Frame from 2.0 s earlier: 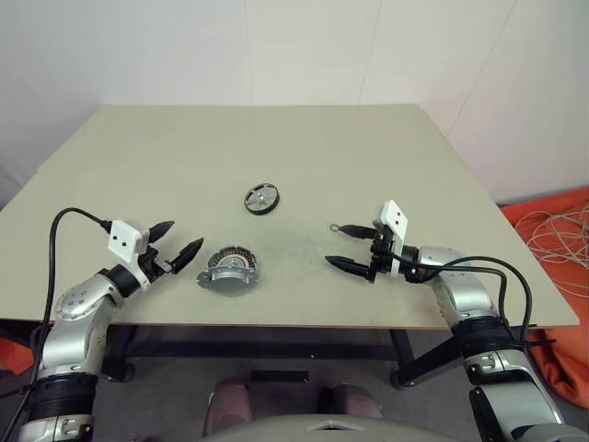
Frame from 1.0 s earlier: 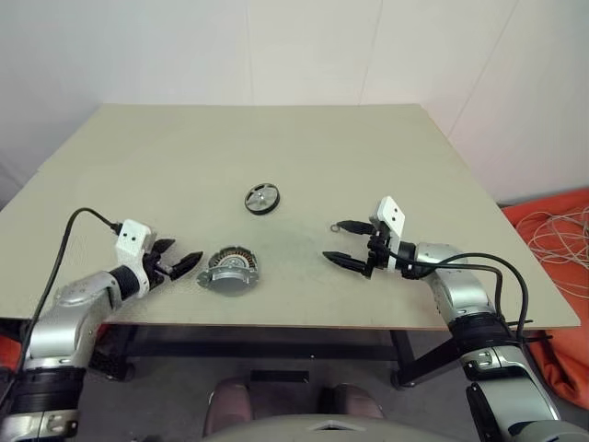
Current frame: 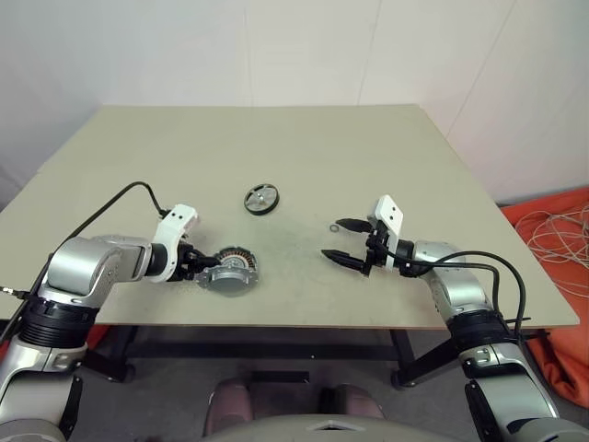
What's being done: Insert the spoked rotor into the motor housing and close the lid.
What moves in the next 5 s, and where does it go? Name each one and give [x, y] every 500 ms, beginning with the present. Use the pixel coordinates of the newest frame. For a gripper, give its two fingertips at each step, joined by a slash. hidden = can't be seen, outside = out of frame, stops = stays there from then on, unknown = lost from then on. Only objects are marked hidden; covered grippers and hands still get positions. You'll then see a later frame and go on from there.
motor housing with copper coils: [233, 269] [231, 271] [240, 271] [244, 267] [255, 266] [260, 264] [256, 265] [249, 265] [240, 262] [230, 259] [229, 256]
silver housing lid: [226, 276] [207, 279] [206, 276] [205, 263] [217, 253] [224, 248] [220, 250] [213, 254] [213, 260] stops
spoked rotor: [262, 199] [262, 199] [263, 198] [266, 198] [274, 197] [278, 197] [273, 197] [267, 197] [260, 197] [253, 198] [251, 198]
left gripper: [206, 257]/[222, 262] [202, 261]/[216, 262] [202, 264]/[234, 251] [205, 252]/[248, 242] [223, 241]/[266, 245] [228, 225]/[265, 237] [222, 199]/[244, 221] [203, 193]/[218, 219] [177, 204]/[196, 229] [150, 215]/[174, 240] [133, 229]/[160, 252]
right gripper: [335, 221]/[321, 250] [335, 221]/[321, 250] [335, 222]/[321, 251] [335, 222]/[321, 252] [334, 224]/[320, 253] [323, 225]/[315, 257] [294, 227]/[301, 266] [270, 235]/[291, 276] [260, 237]/[286, 272] [250, 239]/[281, 268] [239, 244]/[270, 271]

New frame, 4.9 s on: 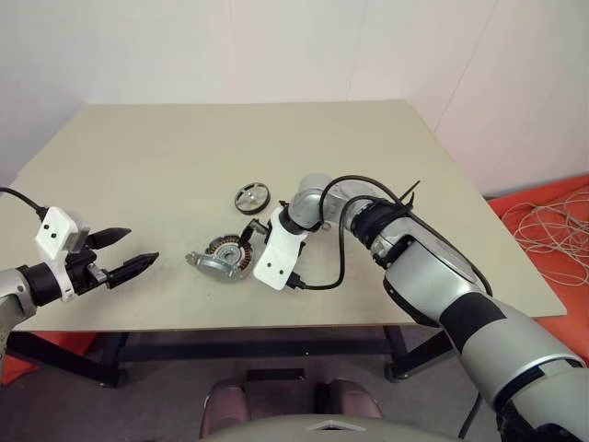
motor housing with copper coils: [228, 258] [231, 250] [233, 242] [264, 246] [265, 255] [263, 257] [264, 258] [264, 259] [265, 253] [258, 251] [260, 250]
silver housing lid: [213, 264] [208, 253] [204, 242] [248, 222] [238, 229] [233, 232] [234, 233] [235, 233] [251, 226] [253, 213] [258, 208]
left gripper: [132, 230]/[159, 253] [138, 223]/[166, 246] [144, 215]/[172, 239] [147, 215]/[175, 237] [148, 214]/[177, 236] [152, 216]/[180, 239] [158, 220]/[184, 244] [163, 223]/[189, 249] [164, 216]/[190, 242] stops
right gripper: [239, 245]/[271, 272] [237, 239]/[263, 270] [236, 232]/[255, 269] [254, 227]/[264, 263] [252, 233]/[254, 259] [258, 239]/[267, 263] [269, 244]/[286, 268] [279, 250]/[306, 274] [277, 239]/[296, 272] [257, 234]/[272, 269] [252, 240]/[267, 281]

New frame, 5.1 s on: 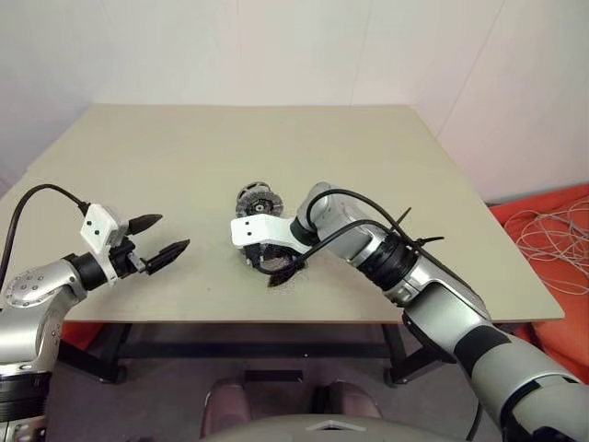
silver housing lid: [260, 207] [263, 206] [266, 204] [267, 211] [259, 219] stops
small metal ring: hidden hidden hidden hidden hidden [329, 227] [329, 227] [329, 227] [327, 227] [317, 230] [285, 238]
left gripper: [163, 215]/[190, 239] [164, 215]/[192, 239] [166, 215]/[193, 239] [168, 217]/[195, 241] [170, 217]/[197, 241] [172, 218]/[198, 241] [170, 218]/[197, 241] [169, 222]/[195, 243] [168, 223]/[195, 244] [172, 224]/[198, 246] [175, 236]/[198, 259]
right gripper: [252, 241]/[268, 285] [256, 241]/[271, 282] [259, 240]/[275, 280] [260, 239]/[275, 275] [258, 239]/[274, 277] [300, 215]/[296, 247] [335, 198]/[314, 214] [336, 211]/[311, 223] [331, 220]/[320, 227] [318, 226]/[314, 232] [285, 233]/[282, 242]

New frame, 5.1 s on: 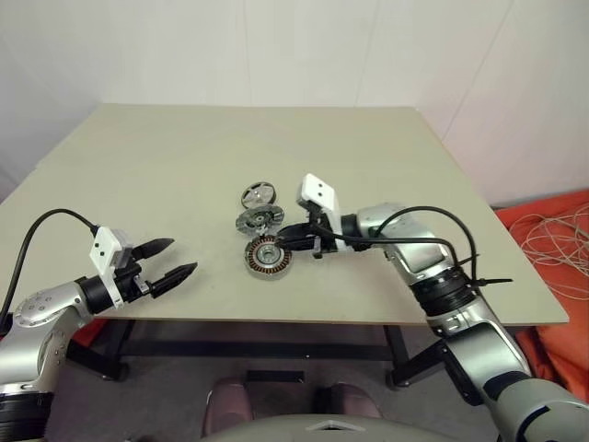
small metal ring: [277, 239] [263, 248] [263, 252] [264, 252] stops
right gripper: [277, 235]/[274, 244] [263, 243]/[260, 251] [263, 248]/[260, 255] [264, 248]/[261, 255] [264, 248]/[261, 255] [265, 240]/[259, 258] [266, 233]/[257, 262] [263, 228]/[255, 258] [263, 240]/[260, 246] [262, 237]/[259, 241] [264, 243]/[262, 247]

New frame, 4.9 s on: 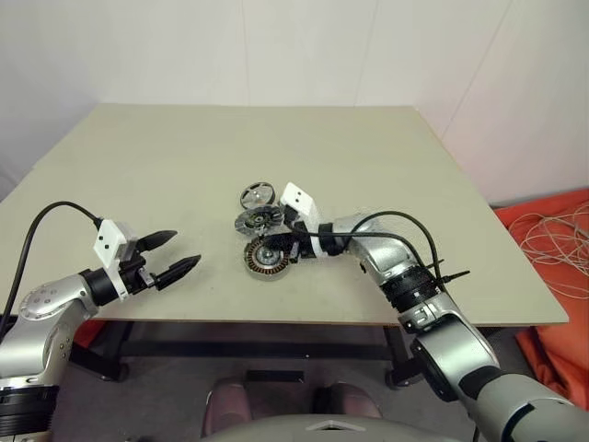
motor housing with copper coils: [268, 258] [268, 258] [268, 258] [268, 258] [268, 258] [268, 259] [269, 259] [272, 259] [275, 259] [282, 259] [282, 259]
silver housing lid: [259, 219] [259, 219] [259, 219] [259, 220] [259, 220] [259, 221] [260, 221] [264, 221] [268, 221] [274, 219] [275, 219]
spoked rotor: [258, 197] [258, 197] [258, 197] [258, 198] [258, 199] [258, 199] [259, 199] [263, 198] [267, 197] [275, 197] [277, 197]
small metal ring: [268, 254] [268, 254] [268, 254] [268, 254] [268, 254] [268, 255] [269, 255] [272, 256] [275, 256] [282, 255] [282, 255]
left gripper: [178, 231]/[202, 255] [178, 231]/[202, 255] [178, 231]/[202, 255] [178, 231]/[202, 255] [178, 231]/[202, 255] [177, 229]/[202, 252] [186, 222]/[209, 239] [215, 209]/[227, 223] [243, 197]/[245, 206] [266, 192]/[260, 206] [274, 188]/[267, 204]
right gripper: [264, 240]/[262, 244] [265, 252]/[263, 258] [264, 243]/[261, 248] [265, 248]/[263, 252] [266, 247]/[263, 252] [265, 249]/[262, 255] [273, 243]/[269, 253] [291, 233]/[285, 254] [309, 222]/[300, 254] [315, 219]/[304, 251] [315, 218]/[304, 250]

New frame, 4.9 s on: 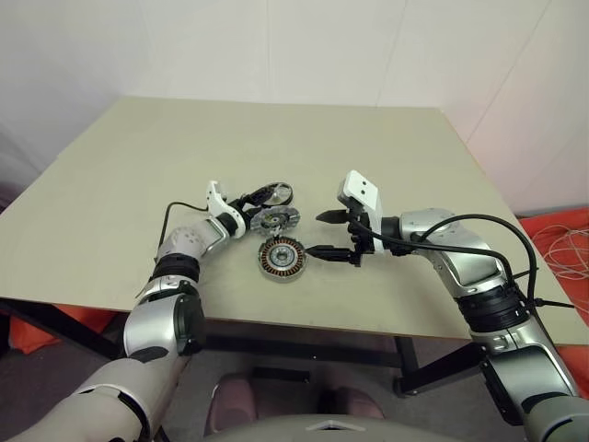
spoked rotor: [276, 197] [279, 197] [281, 197] [279, 194] [240, 196] [200, 201] [233, 241] [261, 230] [270, 232] [273, 239] [276, 245]
left gripper: [273, 189]/[267, 204] [274, 186]/[270, 203] [276, 192]/[274, 200] [275, 194]/[273, 200] [234, 198]/[233, 203] [190, 205]/[191, 211] [221, 248]/[221, 255] [248, 236]/[249, 244] [258, 236]/[259, 245] [263, 239]/[262, 250] [268, 242]/[266, 254]

